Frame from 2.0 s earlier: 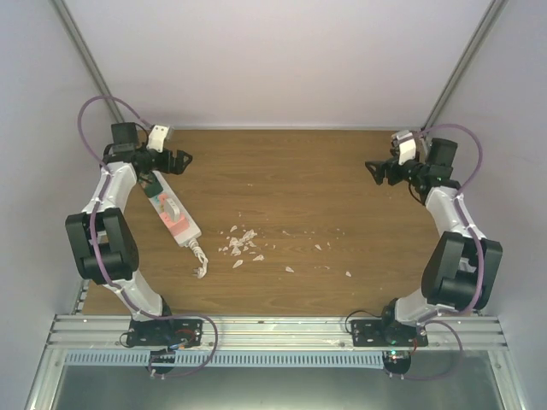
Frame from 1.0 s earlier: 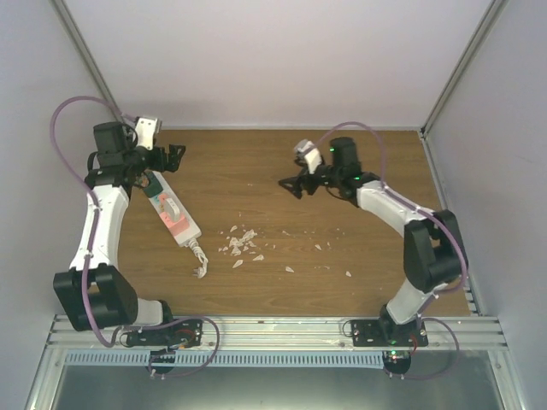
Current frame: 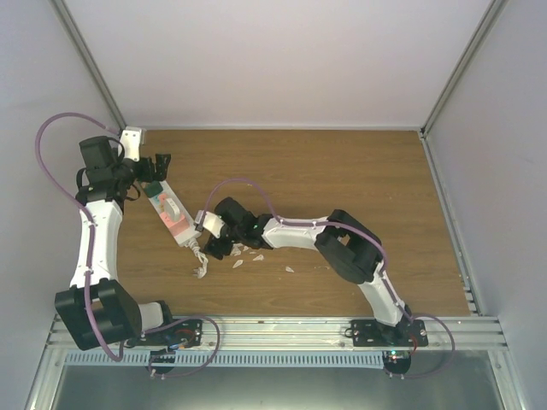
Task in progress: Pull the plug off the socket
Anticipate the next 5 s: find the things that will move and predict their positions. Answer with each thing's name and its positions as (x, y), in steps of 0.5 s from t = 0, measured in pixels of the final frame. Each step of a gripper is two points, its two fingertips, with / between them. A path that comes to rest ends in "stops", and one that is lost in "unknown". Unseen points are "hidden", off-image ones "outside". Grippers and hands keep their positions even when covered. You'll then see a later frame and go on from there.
white power strip with coloured sockets: (170, 208) (170, 208) (170, 208) (182, 215) (216, 219) (249, 223) (281, 224) (295, 225) (296, 225) (296, 225) (288, 227)
white square plug: (172, 209) (172, 209) (173, 207) (200, 206) (240, 207) (276, 211) (313, 211) (327, 214) (327, 214) (327, 214) (318, 214)
pink cube adapter: (175, 223) (175, 223) (176, 220) (202, 219) (240, 222) (276, 225) (310, 226) (323, 229) (323, 229) (323, 229) (317, 229)
robot's left gripper: (138, 152)/(169, 156) (137, 152)/(168, 156) (137, 152)/(168, 156) (141, 153)/(171, 158) (165, 154)/(193, 166) (195, 162)/(214, 184) (229, 192)/(238, 218) (249, 204)/(252, 231) (263, 190)/(264, 218) (265, 194)/(265, 223) (273, 207)/(272, 229)
robot's right gripper: (201, 250)/(209, 228) (194, 255)/(201, 240) (201, 247)/(203, 241) (236, 236)/(238, 231) (275, 234)/(276, 229) (310, 238)/(310, 233) (343, 238)/(343, 233) (360, 245)/(361, 231) (348, 230)/(353, 201) (325, 239)/(327, 214) (314, 235)/(315, 218)

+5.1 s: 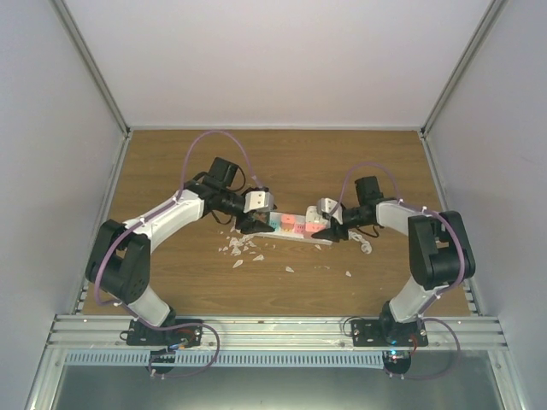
white power strip with coloured sockets: (285, 228) (268, 232) (244, 238) stops
white square plug: (316, 214) (297, 217) (273, 221) (273, 223) (274, 224) (274, 226) (274, 226) (274, 226) (273, 220) (271, 209) (266, 204)
pink cube adapter: (315, 229) (298, 231) (274, 237) stops
robot's left gripper: (276, 209)/(274, 230) (276, 210)/(275, 231) (261, 214)/(261, 234) (265, 212)/(265, 235) (271, 215)/(271, 234) (272, 220)/(272, 231) (272, 222)/(273, 229) (272, 224)/(272, 229) (270, 221)/(270, 226) (264, 202)/(264, 207) (261, 201)/(262, 205)
robot's right gripper: (312, 235)/(312, 218) (296, 237)/(295, 220) (272, 243)/(270, 225) (278, 250)/(277, 226) (277, 246)/(275, 228) (276, 247)/(275, 226) (276, 246)/(275, 227) (276, 245)/(275, 227) (274, 246)/(274, 227) (274, 246)/(274, 227) (274, 237)/(274, 211)

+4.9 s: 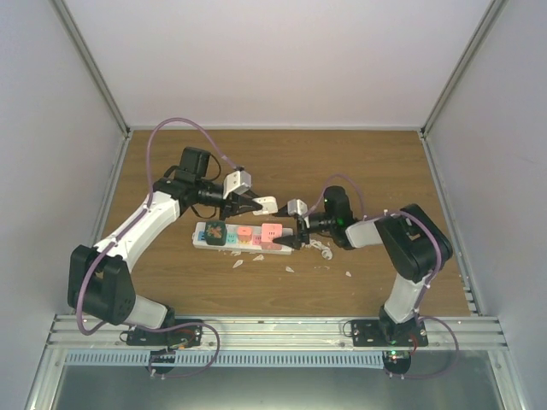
white square plug: (265, 206) (269, 198) (272, 195) (272, 194) (270, 191) (271, 189) (272, 189) (272, 192) (276, 197) (273, 193) (270, 192)
robot's left gripper: (261, 202)/(261, 207) (265, 194)/(264, 198) (266, 191)/(265, 194) (265, 189)/(265, 192) (265, 187)/(264, 191) (266, 185)/(266, 189) (268, 186)/(268, 189) (268, 188)/(269, 192) (272, 194)/(272, 198) (270, 189)/(270, 193) (269, 189)/(269, 193)
robot's right gripper: (274, 240)/(273, 214) (281, 203)/(287, 174) (278, 196)/(285, 167) (275, 206)/(278, 176) (274, 203)/(279, 173) (275, 200)/(280, 172) (276, 197)/(281, 172) (275, 192)/(283, 167) (277, 192)/(281, 165) (276, 203)/(277, 175) (273, 190)/(279, 165)

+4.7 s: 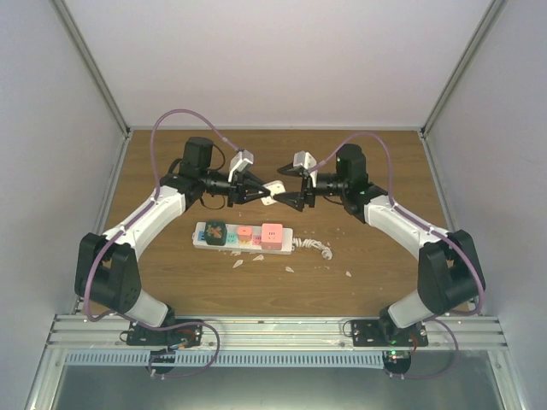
white square plug: (273, 193) (268, 191) hidden hidden hidden hidden hidden hidden (163, 176) stops
robot's left gripper: (269, 190)/(270, 193) (264, 186)/(265, 190) (212, 154)/(216, 158) (171, 156)/(174, 159) (159, 165)/(161, 168) (159, 167)/(167, 176) (162, 167)/(176, 182) (189, 162)/(203, 184) (240, 199)/(240, 222) (247, 216)/(246, 234) (245, 226)/(244, 239)
robot's right gripper: (274, 197)/(279, 171) (273, 189)/(280, 162) (280, 199)/(287, 169) (285, 211)/(291, 180) (285, 212)/(291, 182) (285, 212)/(291, 182) (284, 219)/(289, 189) (282, 228)/(284, 200) (280, 238)/(280, 212) (274, 250)/(274, 224) (272, 248)/(272, 224)

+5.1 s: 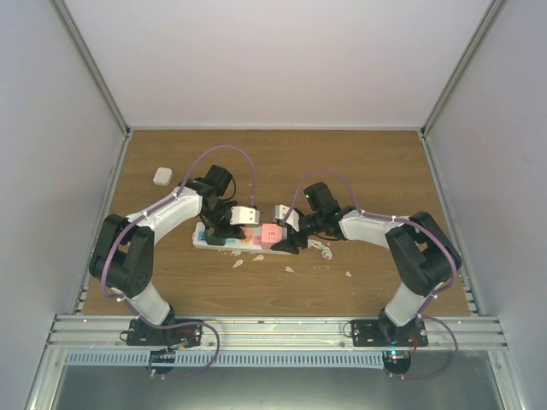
pink cube adapter: (272, 237) (272, 237) (272, 237) (273, 236) (274, 235) (274, 234) (279, 225) (285, 208) (293, 183) (296, 169) (298, 165)
robot's left gripper: (245, 228)/(244, 238) (245, 229)/(244, 237) (245, 229)/(244, 237) (246, 229)/(246, 237) (246, 229)/(246, 237) (246, 230)/(246, 237) (247, 227)/(246, 243) (257, 200)/(258, 225) (261, 166)/(272, 196) (282, 158)/(294, 185) (292, 159)/(302, 178)
robot's right gripper: (272, 248)/(273, 225) (272, 245)/(272, 227) (271, 244)/(272, 227) (273, 244)/(274, 226) (274, 241)/(275, 225) (273, 241)/(273, 224) (280, 231)/(281, 215) (285, 214)/(288, 199) (293, 183)/(300, 173) (296, 169)/(303, 164) (299, 166)/(304, 164)

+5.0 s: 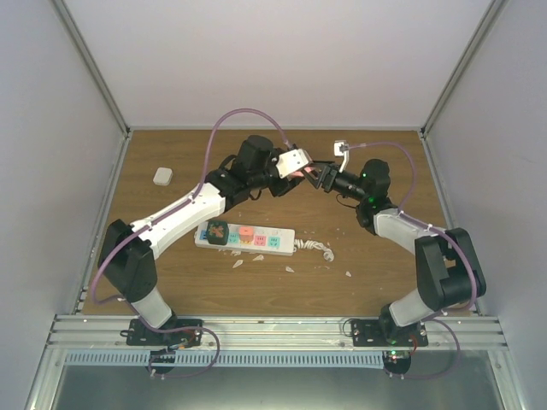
pink cube adapter: (298, 165) (290, 163) (256, 159) (215, 167) (195, 175) stops
robot's left gripper: (292, 159)/(302, 178) (286, 159)/(297, 177) (250, 155)/(262, 169) (205, 164)/(219, 173) (185, 171)/(200, 178) (183, 173)/(197, 179) (184, 173)/(198, 178) (182, 167)/(202, 176) (192, 156)/(210, 176) (230, 191)/(233, 216) (247, 217)/(245, 236)
robot's right gripper: (299, 166)/(305, 164) (296, 169)/(306, 164) (293, 177)/(307, 165) (292, 186)/(305, 169) (292, 188)/(304, 171) (291, 188)/(304, 171) (291, 190)/(302, 173) (289, 198)/(299, 179) (277, 216)/(282, 192) (275, 234)/(278, 209) (270, 244)/(271, 220)

